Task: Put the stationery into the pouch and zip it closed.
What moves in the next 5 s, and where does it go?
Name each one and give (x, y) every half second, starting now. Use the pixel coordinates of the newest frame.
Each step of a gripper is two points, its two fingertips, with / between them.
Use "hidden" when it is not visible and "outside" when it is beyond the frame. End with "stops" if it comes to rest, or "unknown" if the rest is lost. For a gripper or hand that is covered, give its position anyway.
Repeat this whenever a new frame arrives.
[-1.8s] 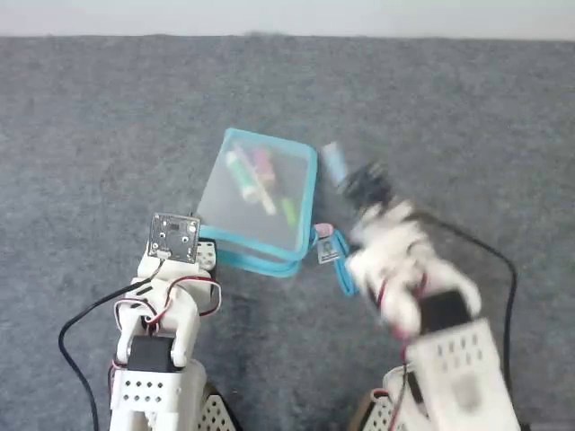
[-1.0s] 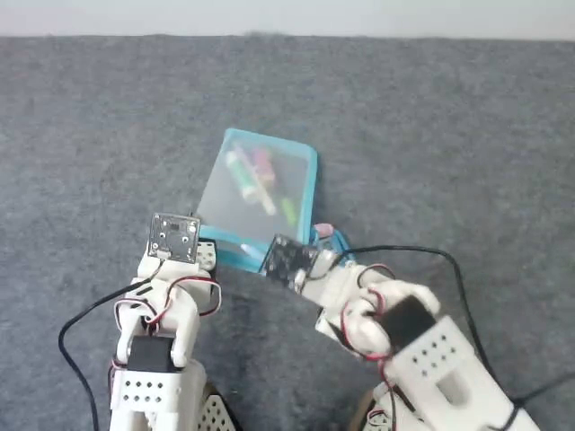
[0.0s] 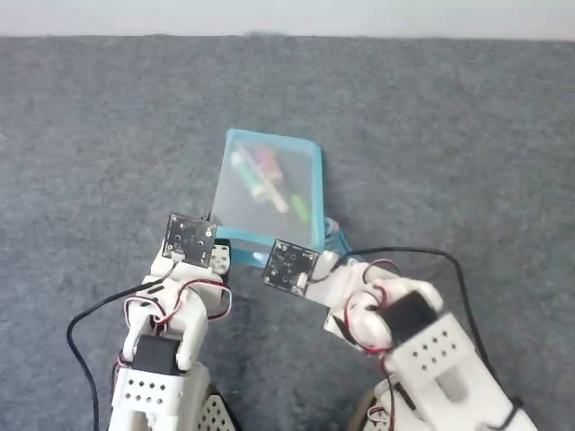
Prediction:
translucent zip pouch with blue trim: (269, 199) (280, 200) stops
light blue pen: (306, 280) (333, 260) (363, 244) (395, 234) (421, 225) (419, 224) (418, 224) (418, 230) stops
left gripper: (209, 215)/(218, 224) (224, 222)/(234, 230) (231, 225)/(241, 233) (224, 223)/(233, 231) (218, 222)/(227, 229) stops
right gripper: (307, 286)/(314, 276) (329, 260)/(337, 252) (355, 240)/(365, 235) (389, 230)/(399, 228) (416, 222)/(427, 222) (415, 222)/(425, 221) (413, 222)/(424, 221) (412, 222)/(426, 220) (412, 222)/(426, 220) (410, 224)/(423, 222) (410, 224)/(422, 223)

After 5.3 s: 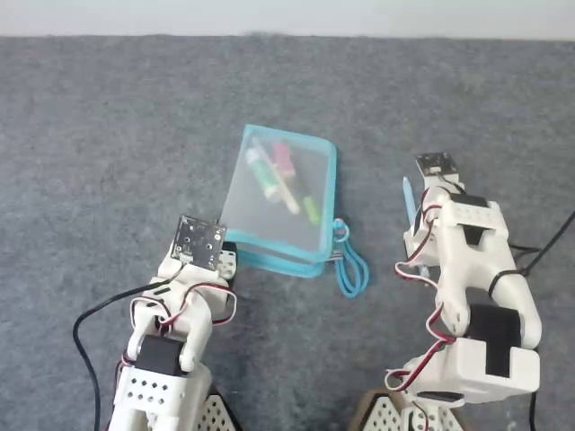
translucent zip pouch with blue trim: (282, 200) (282, 200) (282, 200) (278, 199) (274, 198) (263, 196) (263, 196) (263, 196) (263, 196) (263, 196) (269, 195)
light blue pen: (416, 232) (403, 235) (390, 238) (388, 237) (386, 236) (387, 236) (385, 237) (392, 238) (402, 224) (319, 280) (317, 261)
left gripper: (218, 222)/(227, 229) (218, 222)/(227, 229) (218, 222)/(227, 229) (211, 218)/(220, 225) (203, 215)/(212, 221) (191, 209)/(201, 216) (191, 209)/(201, 216) (191, 209)/(201, 216) (191, 209)/(201, 216) (191, 209)/(201, 216) (206, 215)/(216, 222)
right gripper: (411, 224)/(422, 223) (398, 233)/(409, 229) (385, 241)/(395, 235) (383, 238)/(394, 234) (381, 236)/(393, 233) (381, 230)/(398, 225) (370, 236)/(393, 228) (385, 235)/(396, 232) (397, 231)/(408, 228) (316, 286)/(323, 276) (314, 266)/(322, 257)

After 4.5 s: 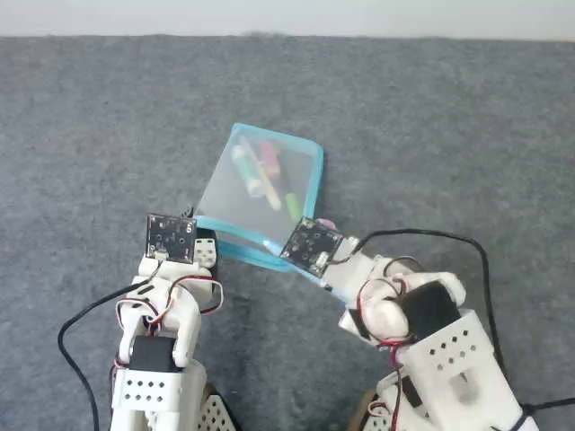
translucent zip pouch with blue trim: (263, 196) (269, 195) (275, 194) (281, 193) (278, 191) (272, 183) (273, 183) (282, 193) stops
light blue pen: (319, 280) (317, 261) (315, 241) (313, 222) (302, 217) (287, 210) (285, 206) (293, 208) stops
left gripper: (191, 209)/(201, 216) (206, 215)/(216, 222) (220, 221)/(230, 228) (234, 226)/(244, 233) (233, 226)/(243, 233) (231, 225)/(241, 233) (233, 226)/(243, 233) (237, 228)/(246, 234) (237, 228)/(246, 234) (236, 222)/(244, 228) (230, 215)/(239, 220)
right gripper: (316, 286)/(323, 276) (314, 266)/(322, 257) (313, 246)/(320, 237) (311, 226)/(319, 218) (296, 219)/(305, 210) (279, 211)/(291, 201) (277, 211)/(317, 184) (298, 228)/(369, 187) (318, 250)/(382, 221) (322, 254)/(392, 224) (321, 256)/(388, 218)

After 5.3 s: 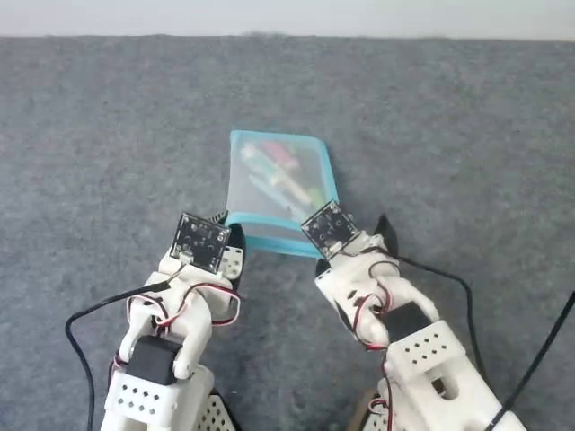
translucent zip pouch with blue trim: (282, 193) (279, 191) (280, 192) (287, 196) (289, 198) (287, 196) (278, 190) (275, 187) (276, 187) (285, 189) (303, 194)
light blue pen: (291, 207) (288, 205) (287, 205) (291, 208) (293, 209) (291, 207) (283, 199) (280, 195) (280, 195) (287, 197) (305, 201)
left gripper: (226, 211)/(234, 217) (224, 207)/(232, 214) (224, 207)/(232, 214) (226, 208)/(233, 214) (226, 208)/(234, 215) (226, 208)/(234, 215) (226, 208)/(234, 215) (226, 210)/(234, 216) (227, 212)/(235, 218) (231, 214)/(239, 220) (240, 217)/(247, 224)
right gripper: (319, 260)/(384, 214) (318, 253)/(353, 227) (345, 242)/(367, 229) (341, 260)/(388, 232) (321, 268)/(367, 244) (318, 265)/(349, 247) (319, 251)/(333, 245) (322, 246)/(334, 241) (334, 241)/(344, 235) (342, 241)/(352, 236) (345, 250)/(355, 244)

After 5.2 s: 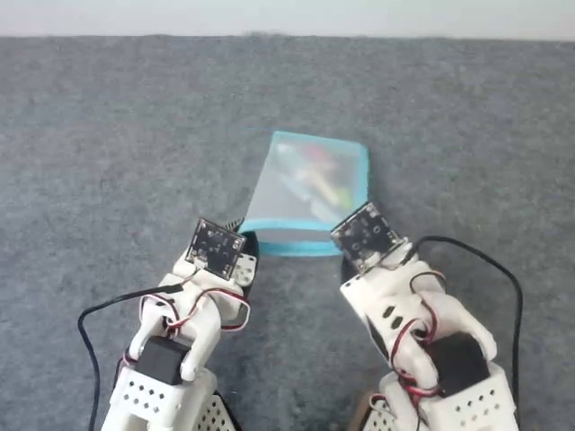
translucent zip pouch with blue trim: (311, 196) (331, 212) (335, 208) (336, 194) (325, 186) (305, 191) (301, 198) (296, 204) stops
light blue pen: (312, 203) (312, 214) (323, 206) (327, 186) (314, 172) (287, 181) (280, 185) (273, 188) stops
left gripper: (243, 219)/(251, 225) (246, 224)/(253, 229) (248, 223)/(255, 229) (244, 221)/(252, 227) (231, 217)/(238, 224) (210, 215)/(219, 222) stops
right gripper: (346, 253)/(356, 247) (318, 278)/(327, 270) (286, 276)/(295, 267) (276, 281)/(284, 271) (274, 292)/(280, 281) (268, 292)/(273, 279) (279, 314)/(291, 267) (291, 336)/(310, 254) (297, 335)/(325, 244) (300, 320)/(337, 235) (303, 304)/(349, 227)

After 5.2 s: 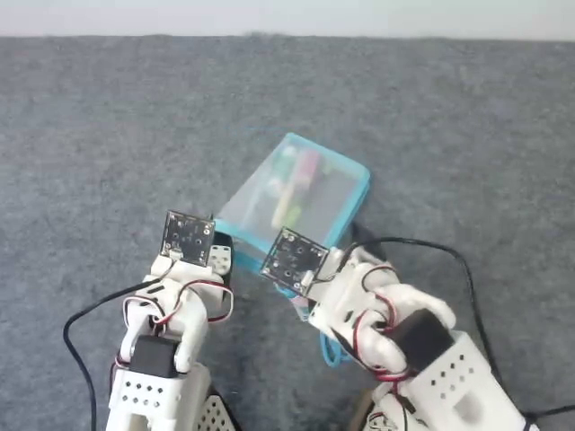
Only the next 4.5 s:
translucent zip pouch with blue trim: (295, 207) (295, 207) (294, 206) (291, 201) (288, 197) (297, 173) (311, 157) (307, 178) (301, 187) (298, 191)
light blue pen: (270, 189) (270, 189) (269, 189) (267, 187) (265, 184) (279, 164) (300, 150) (300, 167) (297, 174) (294, 177)
left gripper: (212, 215)/(221, 223) (212, 215)/(221, 223) (212, 215)/(221, 223) (211, 214)/(221, 222) (210, 214)/(222, 221) (207, 215)/(235, 224) (220, 218)/(260, 232) (234, 220)/(278, 240) (249, 227)/(292, 249) (251, 229)/(296, 252)
right gripper: (304, 298)/(354, 224) (297, 302)/(339, 231) (293, 300)/(327, 237) (295, 277)/(320, 235) (298, 254)/(314, 232) (305, 217)/(316, 208) (314, 197)/(323, 190) (308, 221)/(318, 213) (302, 231)/(312, 223) (295, 239)/(305, 231)

